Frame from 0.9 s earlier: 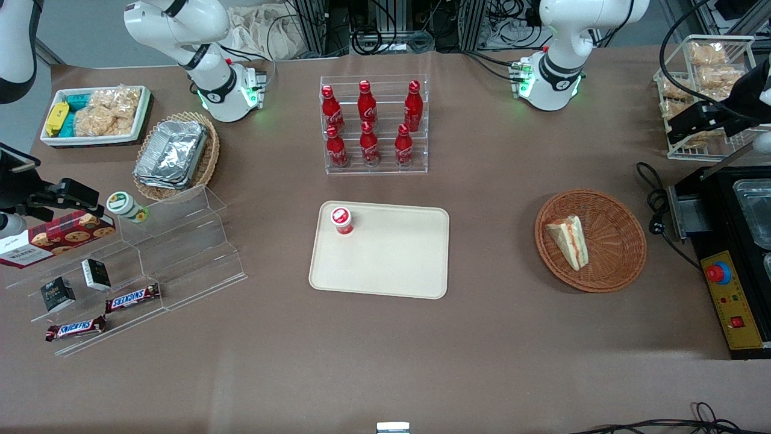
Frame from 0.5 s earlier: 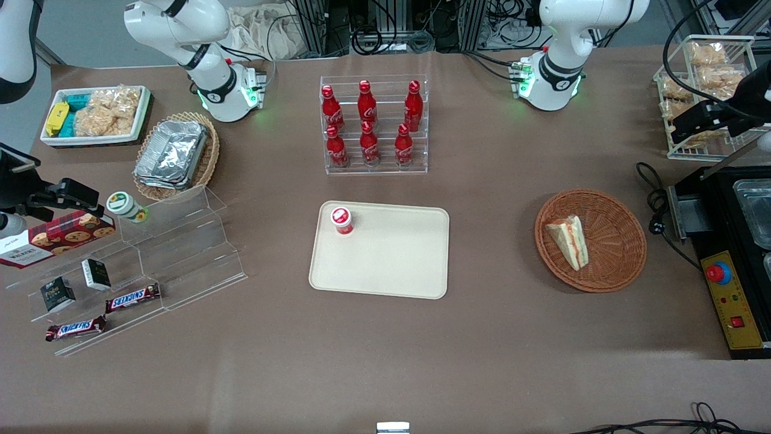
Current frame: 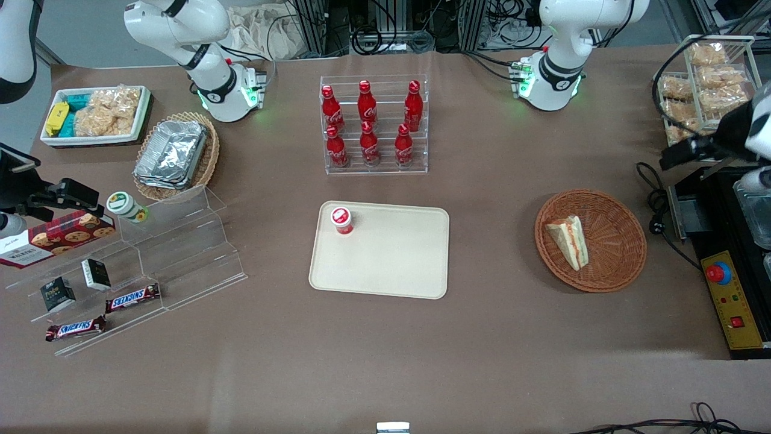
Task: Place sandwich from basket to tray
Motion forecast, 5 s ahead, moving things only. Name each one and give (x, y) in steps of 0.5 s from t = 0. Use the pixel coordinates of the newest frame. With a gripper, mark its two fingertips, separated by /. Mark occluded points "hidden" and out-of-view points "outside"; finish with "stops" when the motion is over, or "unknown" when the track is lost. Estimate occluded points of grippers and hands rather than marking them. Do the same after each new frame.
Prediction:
wrapped triangular sandwich: (569, 241) (569, 241) (569, 241) (570, 241) (574, 242) (599, 221) (584, 183) (520, 169) hidden hidden hidden
gripper: (665, 170)/(712, 161) (616, 231)/(651, 217) (573, 248)/(604, 235) (555, 252)/(582, 241) (564, 250)/(575, 245) (599, 236)/(610, 232) (594, 189)/(607, 185) (496, 156)/(509, 154) (448, 195)/(460, 194) (423, 231)/(433, 230) (418, 249)/(427, 247)

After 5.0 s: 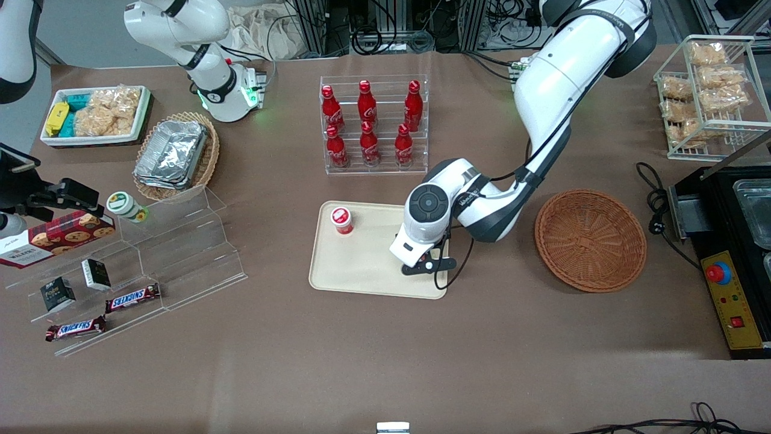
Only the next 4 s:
gripper: (418, 249)/(427, 247) (420, 258)/(434, 255) (409, 266)/(441, 257) (440, 256)/(473, 236) (504, 219)/(542, 198) (600, 184)/(646, 174) (649, 165)/(698, 159) (663, 156)/(712, 149) (662, 155)/(712, 149)

